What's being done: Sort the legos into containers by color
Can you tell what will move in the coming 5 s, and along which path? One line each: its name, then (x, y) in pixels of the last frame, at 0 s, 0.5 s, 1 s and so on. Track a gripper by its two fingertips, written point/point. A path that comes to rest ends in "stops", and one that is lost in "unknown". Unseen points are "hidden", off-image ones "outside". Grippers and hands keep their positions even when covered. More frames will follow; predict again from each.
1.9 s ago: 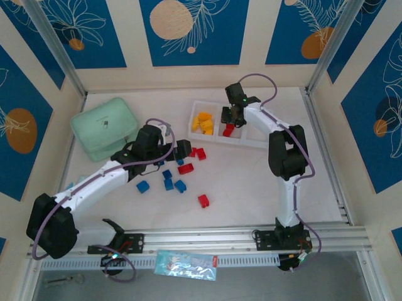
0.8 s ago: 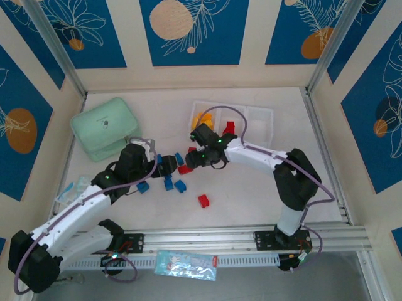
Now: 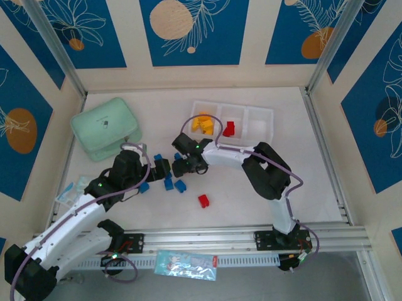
robot's left gripper: (147, 167)/(166, 163) (147, 167)/(166, 163) (153, 169)/(172, 165) (166, 161)/(184, 158) (173, 155)/(191, 152) (174, 153)/(193, 150) (172, 151)/(191, 148) (161, 159)/(180, 156) (155, 161)/(174, 157) stops
robot's right gripper: (180, 172)/(196, 166) (183, 170)/(195, 166) (192, 159)/(204, 156) (221, 140)/(233, 139) (225, 117)/(237, 117) (226, 114)/(239, 115) (222, 120)/(239, 120) (203, 153)/(219, 150) (197, 159)/(210, 156) (198, 157)/(206, 155) (204, 158)/(210, 156)

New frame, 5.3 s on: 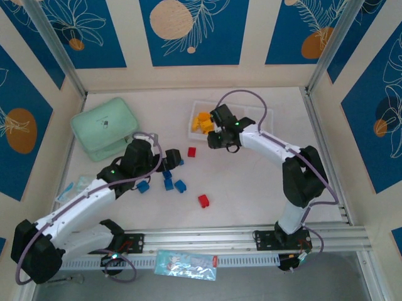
red lego brick: (192, 152) (192, 152) (192, 152) (192, 152) (192, 152) (192, 152) hidden hidden hidden hidden (232, 122)
robot's left gripper: (158, 158)/(177, 154) (168, 150)/(187, 146) (169, 149)/(188, 145) (168, 147)/(186, 144) (158, 158)/(177, 154) (151, 163)/(171, 159) (150, 163)/(170, 160) (151, 164)/(170, 160) (153, 165)/(172, 161) (166, 160)/(185, 156) (175, 153)/(193, 149)
robot's right gripper: (214, 143)/(220, 142) (226, 115)/(232, 115) (225, 115)/(235, 115) (219, 129)/(232, 128) (198, 155)/(213, 153) (187, 152)/(201, 150) (189, 152)/(199, 150) (193, 154)/(199, 153) (204, 144)/(210, 143) (228, 119)/(235, 120) (226, 114)/(235, 115)

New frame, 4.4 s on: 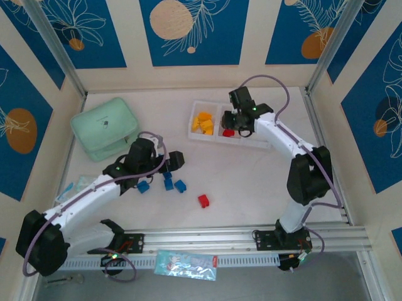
robot's left gripper: (163, 162)/(181, 158) (174, 154)/(192, 150) (176, 150)/(194, 147) (169, 156)/(187, 152) (158, 171)/(176, 168) (149, 181)/(168, 176) (148, 181)/(167, 176) (149, 181)/(167, 176) (152, 171)/(172, 167) (161, 157)/(181, 154) (166, 149)/(186, 145)
robot's right gripper: (227, 124)/(233, 124) (227, 114)/(235, 115) (223, 119)/(235, 119) (218, 141)/(232, 140) (209, 175)/(224, 171) (202, 201)/(218, 194) (202, 206)/(213, 200) (203, 201)/(209, 199) (210, 173)/(216, 171) (222, 130)/(229, 131) (227, 116)/(235, 116)

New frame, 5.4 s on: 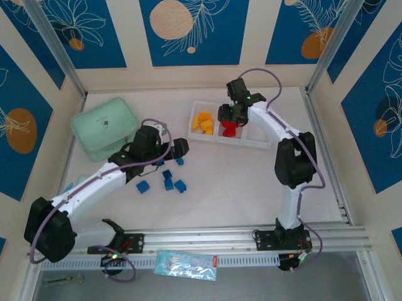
blue lego brick: (180, 186) (180, 186) (180, 186) hidden hidden hidden hidden hidden hidden (254, 127) hidden
robot's left gripper: (166, 149)/(185, 145) (159, 156)/(178, 152) (146, 169)/(166, 165) (138, 175)/(158, 170) (137, 176)/(157, 170) (138, 176)/(158, 170) (147, 170)/(167, 165) (170, 163)/(189, 160) (184, 155)/(203, 152) (187, 151)/(205, 149) (175, 152)/(194, 151)
robot's right gripper: (223, 117)/(235, 118) (208, 145)/(222, 143) (193, 176)/(207, 169) (180, 192)/(193, 184) (178, 191)/(188, 184) (181, 187)/(187, 184) (204, 159)/(210, 158) (247, 137)/(253, 139) (255, 130)/(261, 132) (255, 124)/(265, 126) (230, 130)/(242, 131)

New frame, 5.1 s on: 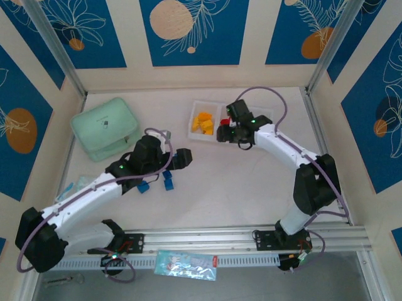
blue lego brick: (179, 159) (179, 159) hidden (179, 159) (180, 159) hidden hidden (260, 124) (263, 121) stops
robot's left gripper: (170, 155)/(189, 154) (148, 165)/(169, 162) (141, 170)/(162, 166) (141, 170)/(162, 166) (141, 170)/(162, 166) (149, 167)/(169, 164) (167, 164)/(187, 164) (184, 156)/(204, 156) (190, 152)/(209, 152) (187, 149)/(207, 150) (168, 159)/(188, 159)
robot's right gripper: (222, 136)/(235, 136) (187, 160)/(201, 156) (177, 162)/(189, 157) (176, 159)/(183, 156) (179, 158)/(182, 157) (194, 148)/(198, 147) (244, 134)/(247, 135) (261, 121)/(263, 121) (261, 118)/(267, 120) (255, 113)/(263, 115) (218, 142)/(230, 142)

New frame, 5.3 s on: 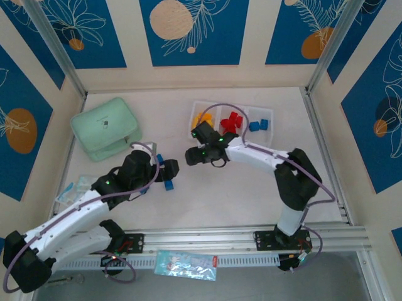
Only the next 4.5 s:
blue lego brick: (159, 160) (159, 160) (159, 160) (160, 160) hidden hidden hidden (258, 130) (257, 134) hidden
robot's left gripper: (154, 165)/(175, 163) (140, 171)/(161, 167) (134, 174)/(155, 167) (134, 174)/(155, 167) (134, 174)/(155, 168) (141, 171)/(162, 166) (165, 165)/(184, 161) (182, 157)/(201, 155) (183, 156)/(201, 155) (176, 154)/(195, 154)
robot's right gripper: (192, 158)/(206, 155) (166, 162)/(180, 157) (155, 162)/(169, 156) (161, 161)/(170, 156) (163, 158)/(168, 156) (184, 148)/(190, 146) (233, 139)/(239, 139) (256, 132)/(261, 134) (254, 128)/(263, 131) (237, 125)/(250, 127)

